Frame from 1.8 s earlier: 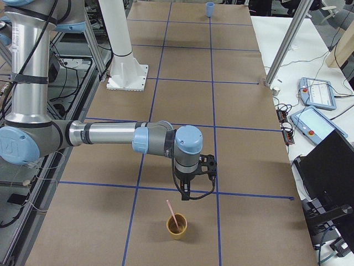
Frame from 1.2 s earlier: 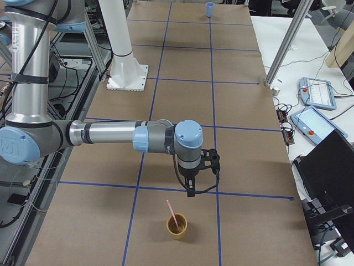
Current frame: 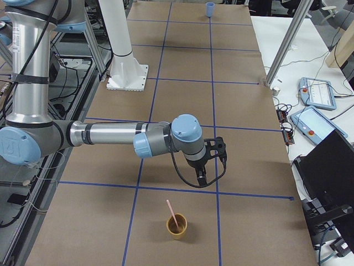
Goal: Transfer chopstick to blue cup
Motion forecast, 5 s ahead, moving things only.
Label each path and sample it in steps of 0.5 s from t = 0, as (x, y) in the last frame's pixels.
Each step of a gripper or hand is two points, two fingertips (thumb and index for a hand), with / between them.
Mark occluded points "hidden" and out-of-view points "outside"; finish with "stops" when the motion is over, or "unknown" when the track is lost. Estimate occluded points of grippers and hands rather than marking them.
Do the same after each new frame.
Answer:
blue cup: (210, 9) (210, 9) (210, 9) (210, 9) (210, 9) (210, 9) (211, 8) (212, 6) (212, 9) (209, 24) (205, 38)
left gripper: (203, 185)/(202, 177) (203, 185)/(202, 176) (202, 185)/(202, 177) (202, 187)/(201, 178) (201, 187)/(200, 179) (200, 188)/(200, 180) (200, 188)/(200, 180) (200, 188)/(200, 180) (200, 188)/(199, 180) (198, 189)/(198, 180) (197, 189)/(197, 181)
right gripper: outside outside outside outside outside (206, 9)/(208, 5) (209, 6)/(210, 4) (211, 4)/(212, 2) (212, 6)/(212, 5) (208, 21)/(209, 19) (205, 36)/(205, 34)

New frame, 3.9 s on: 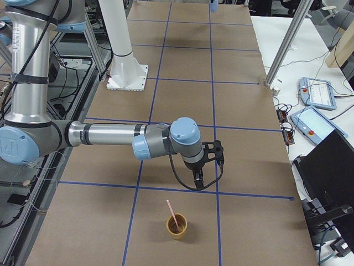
blue cup: (213, 5) (210, 20) (206, 34) (203, 49) (197, 61) (192, 69) (188, 73) stops
left gripper: (200, 188)/(200, 180) (199, 188)/(198, 180) (197, 189)/(197, 181) (196, 190)/(196, 181) (196, 190)/(196, 181) (196, 190)/(196, 182) (195, 190)/(195, 182) (195, 191)/(195, 183) (195, 191)/(195, 183) (195, 190)/(195, 182) (192, 190)/(193, 181)
right gripper: (212, 2)/(213, 1) (209, 17)/(210, 15) (206, 32)/(206, 30) (203, 47)/(203, 44) (198, 60)/(198, 58) (193, 68)/(193, 65) (189, 71)/(189, 69) (188, 73)/(188, 70) (192, 64)/(192, 60) (199, 46)/(199, 43) outside

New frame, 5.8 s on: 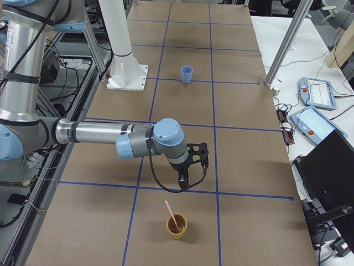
left gripper: (184, 188)/(186, 180) (175, 204)/(177, 195) (168, 215)/(169, 206) (162, 218)/(164, 209) (160, 218)/(162, 209) (161, 219)/(163, 209) (164, 217)/(166, 207) (166, 214)/(168, 205) (168, 212)/(170, 203) (166, 214)/(168, 205) (164, 214)/(166, 207)

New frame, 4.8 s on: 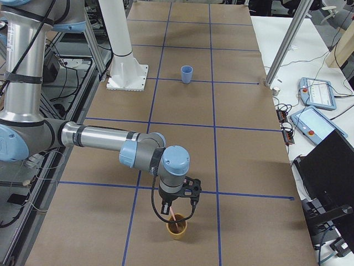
pink chopstick: (174, 218) (175, 217) (176, 216) (177, 215) (177, 213) (175, 212) (179, 210) (189, 201) (205, 180) (215, 169) hidden
left gripper: (164, 214)/(166, 206) (164, 214)/(165, 209) (164, 214)/(165, 211) (166, 212)/(166, 210) (165, 211)/(165, 208) (161, 208)/(162, 206) (164, 205)/(164, 202) (173, 195)/(174, 192) (190, 174)/(193, 172) (200, 150)/(203, 148) (200, 123)/(203, 121)

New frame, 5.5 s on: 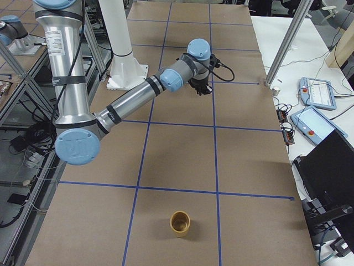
pink chopstick: hidden hidden hidden (191, 65) (189, 66) (185, 67) (180, 74) (176, 84) (171, 94) (169, 93) (166, 92)
left gripper: (201, 95)/(204, 94) (195, 74)/(198, 74) (190, 62)/(193, 61) (187, 63)/(189, 62) (183, 64)/(185, 63) (179, 64)/(181, 63) (176, 62)/(181, 63) (173, 60)/(183, 62) (171, 58)/(184, 62) (191, 74)/(195, 73) (211, 91)/(206, 83)

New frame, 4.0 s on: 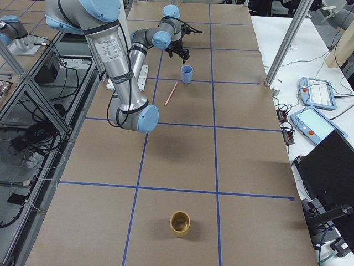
pink chopstick: (171, 94) (169, 93) (166, 92) (165, 92) (165, 91) (165, 91) (165, 91) hidden hidden hidden (186, 104)
green-handled reacher tool: hidden hidden hidden hidden hidden hidden hidden (289, 90) (285, 92) (278, 94) (271, 96)
left gripper: (171, 58)/(184, 62) (191, 74)/(195, 73) (211, 91)/(206, 83) (218, 115)/(212, 103) (215, 134)/(213, 121) (213, 139)/(213, 125) (212, 141)/(211, 128) (204, 151)/(204, 139) (196, 161)/(197, 148) (189, 168)/(191, 156) (183, 176)/(185, 164)
human hand: outside outside outside outside outside outside outside (345, 106)/(348, 98) (342, 105)/(345, 97) (336, 103)/(338, 95) (331, 101)/(332, 93)

